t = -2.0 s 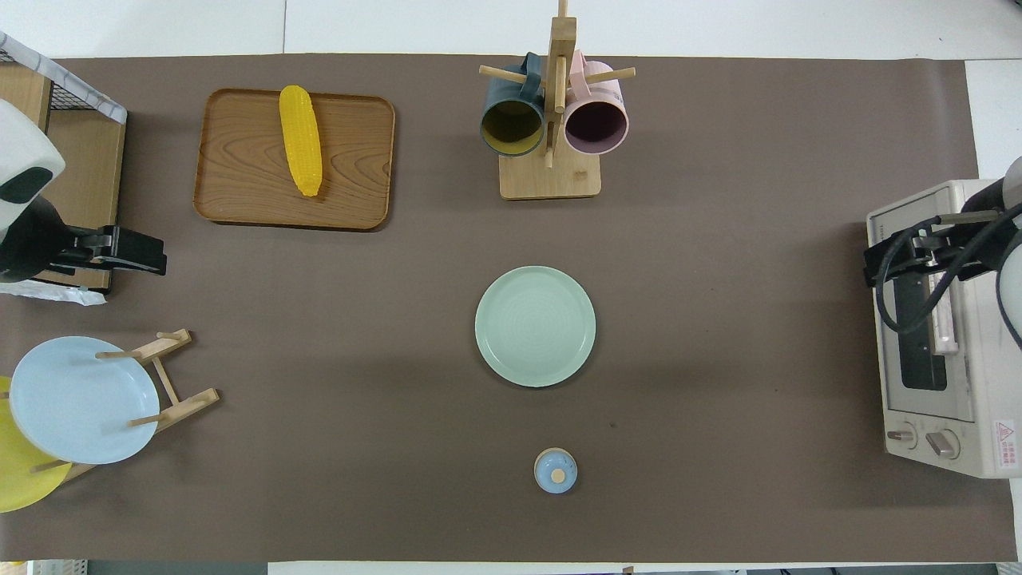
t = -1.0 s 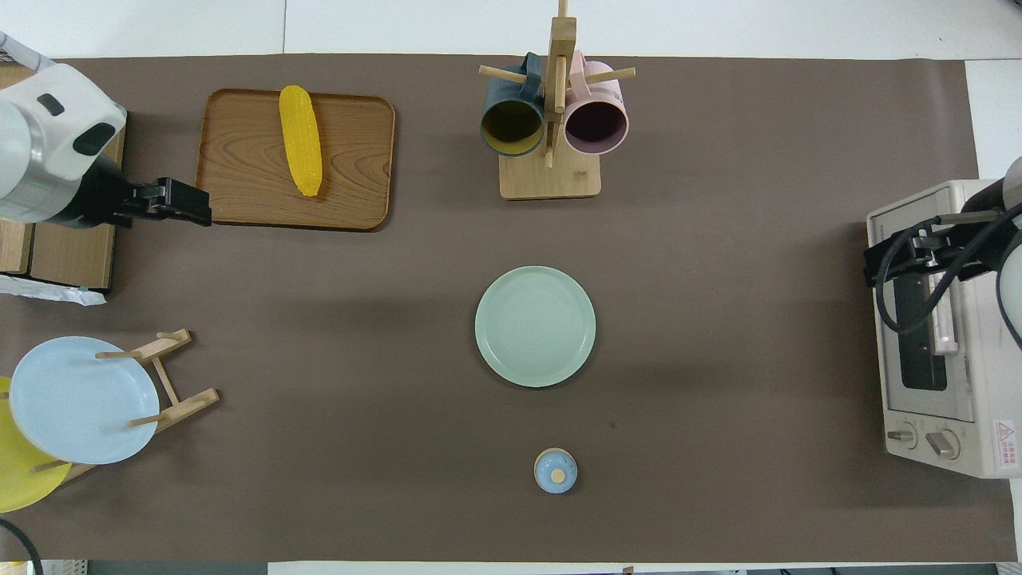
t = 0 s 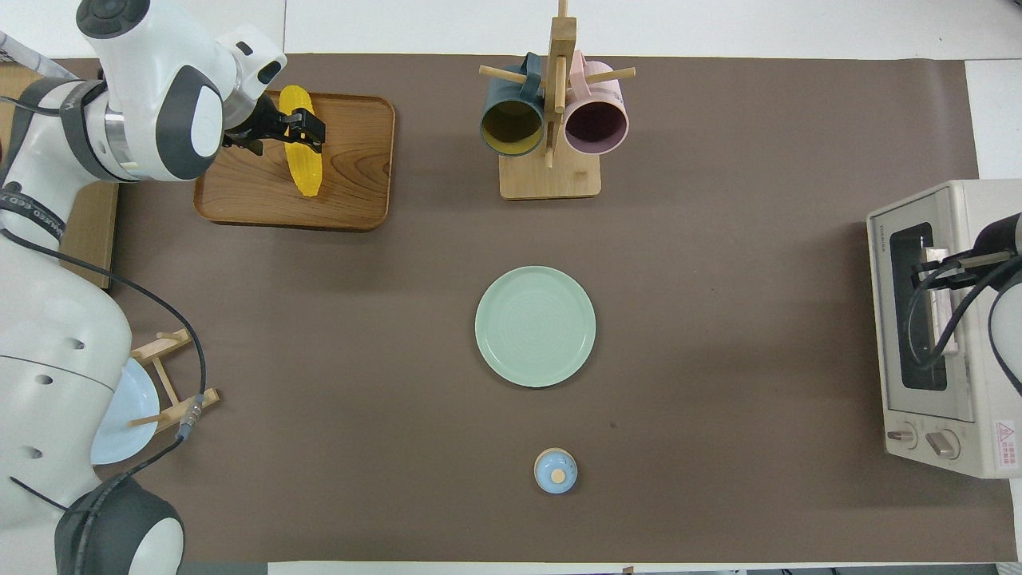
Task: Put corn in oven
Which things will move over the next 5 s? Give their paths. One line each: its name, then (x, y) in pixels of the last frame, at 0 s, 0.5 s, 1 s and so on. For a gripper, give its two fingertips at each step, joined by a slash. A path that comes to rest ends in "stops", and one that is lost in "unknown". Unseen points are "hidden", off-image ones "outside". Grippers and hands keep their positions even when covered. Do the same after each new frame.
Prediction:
yellow corn cob: (300, 141) (302, 141) (296, 141) (288, 136) (349, 213) (464, 294) (542, 338) (551, 342) (544, 338) (548, 327) (537, 326)
oven door with glass window: (918, 303) (918, 303) (918, 303) (912, 305) (884, 307) (854, 310) (833, 312) stops
robot's left gripper: (314, 143)/(259, 146) (321, 135)/(268, 139) (309, 130)/(278, 133) (303, 125)/(270, 129) (332, 174)/(293, 181) (495, 283)/(458, 292) (563, 329)/(527, 334) (564, 326)/(530, 329) (558, 324)/(525, 325) (563, 322)/(507, 325) (486, 283)/(422, 290)
robot's right gripper: (921, 282)/(920, 282) (936, 302)/(935, 302) (941, 313)/(941, 314) (926, 315)/(925, 316) (870, 315)/(870, 315) (811, 303)/(810, 303) (766, 301)/(765, 301) (753, 303)/(753, 303) (769, 305)/(731, 312) (754, 300)/(694, 311) (751, 288)/(689, 297)

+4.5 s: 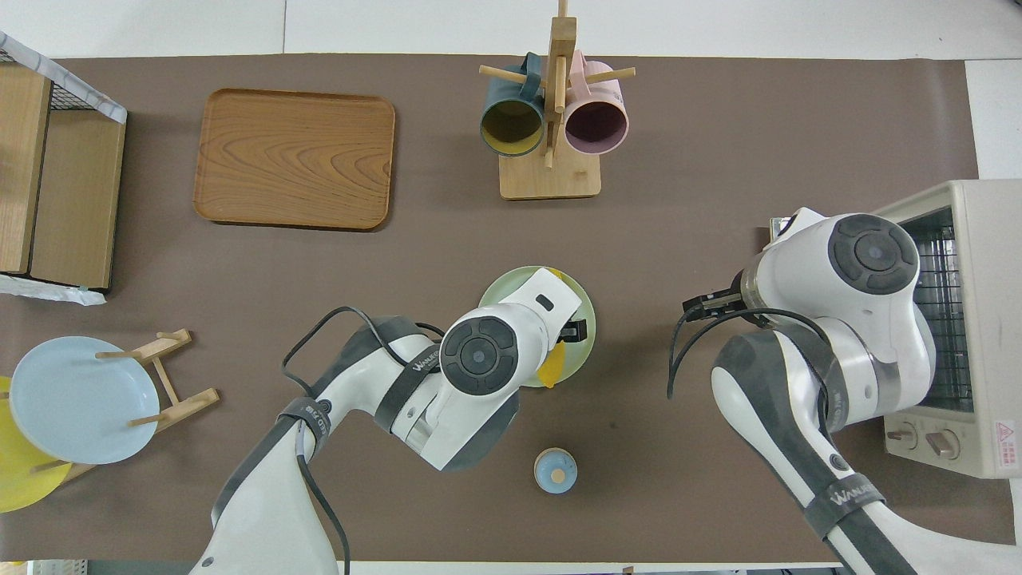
yellow corn cob: (548, 327) (537, 326) (535, 326) (535, 326) (535, 326) (536, 326) (545, 327) (575, 311) (664, 283) (725, 265) hidden
pale green plate: (535, 326) (535, 326) (535, 326) (535, 326) (535, 326) (535, 326) (542, 327) (569, 311) (662, 285) (772, 281) (864, 307)
robot's left gripper: (564, 322)/(507, 325) (487, 284)/(423, 291) (344, 230)/(274, 242) (189, 230)/(109, 237) (162, 269)/(78, 273) (165, 275)/(81, 278) (148, 259)/(59, 263) (158, 259)/(71, 262) stops
robot's right gripper: (755, 300)/(695, 311) (751, 288)/(689, 297) (663, 301)/(595, 307) (521, 334)/(456, 336) (494, 318)/(451, 324) (496, 331)/(468, 336) (491, 339)/(490, 339) (513, 327)/(511, 328) (597, 281)/(596, 282) (697, 299)/(695, 300) (793, 315)/(791, 316)

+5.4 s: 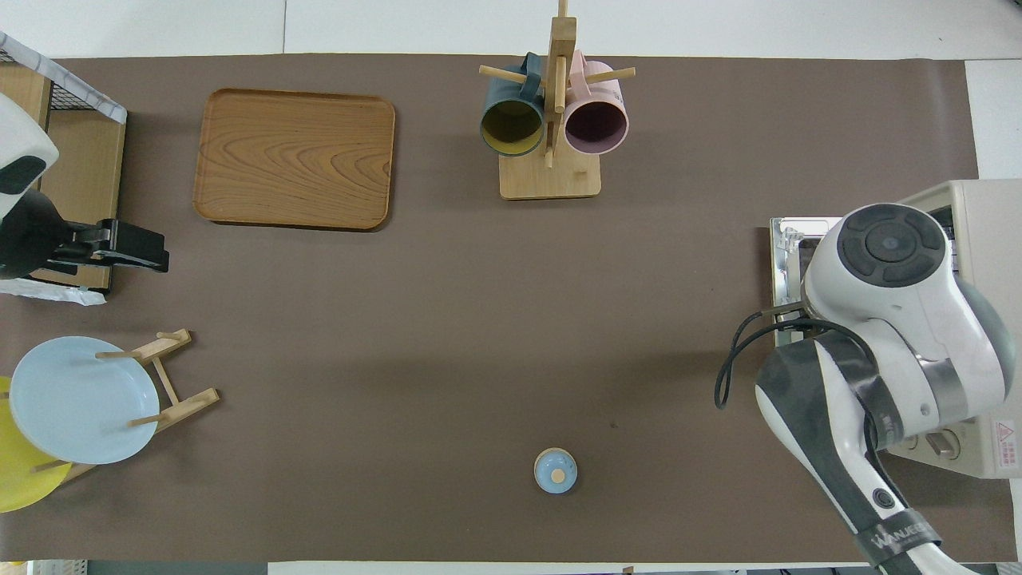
yellow corn cob: hidden hidden hidden (906, 320) (909, 321) (909, 321) (909, 321) (909, 321) (909, 321) (914, 320) (929, 319)
robot's right gripper: (823, 320)/(821, 321) (861, 325)/(859, 325) (868, 331)/(854, 334) (875, 327)/(859, 330) (854, 313)/(842, 315) (737, 327)/(736, 327) (733, 344)/(733, 344) (752, 361)/(752, 361) (766, 365)/(766, 365) (771, 365)/(770, 365) (793, 357)/(792, 357)

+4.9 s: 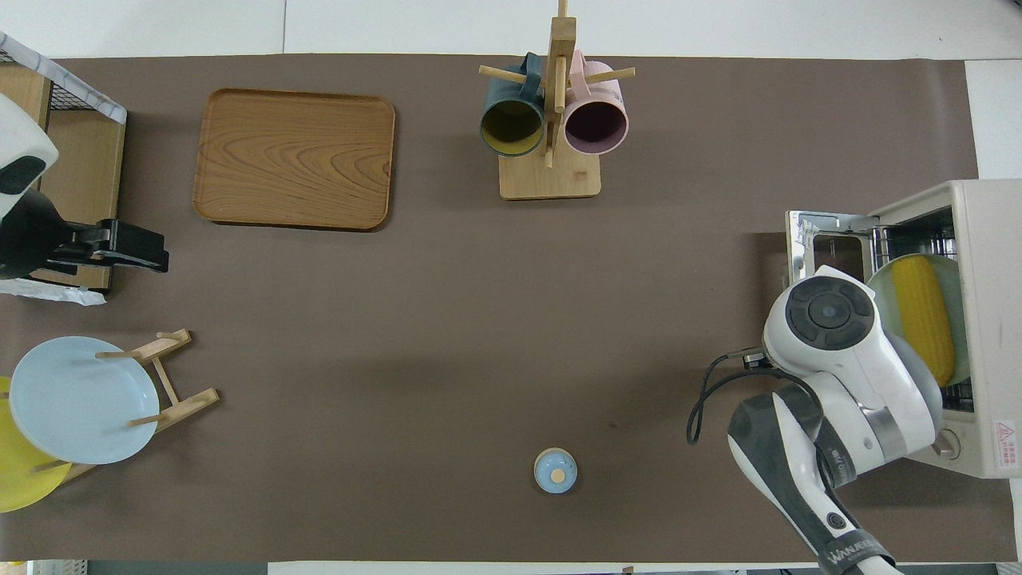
yellow corn cob: (925, 319) (949, 318) hidden hidden hidden hidden hidden hidden hidden hidden hidden
pale green plate: (926, 319) (951, 318) (972, 316) stops
oven door with glass window: (837, 311) (860, 308) (909, 304) (917, 303) stops
robot's right gripper: (786, 359)/(785, 359) (831, 349)/(830, 349) (944, 337)/(943, 337) (953, 333)/(952, 333) (919, 307)/(915, 308) (906, 303)/(895, 306) (900, 302)/(887, 305) (948, 284)/(877, 301) (957, 278)/(874, 293) (948, 272)/(862, 285) (952, 272)/(865, 285)

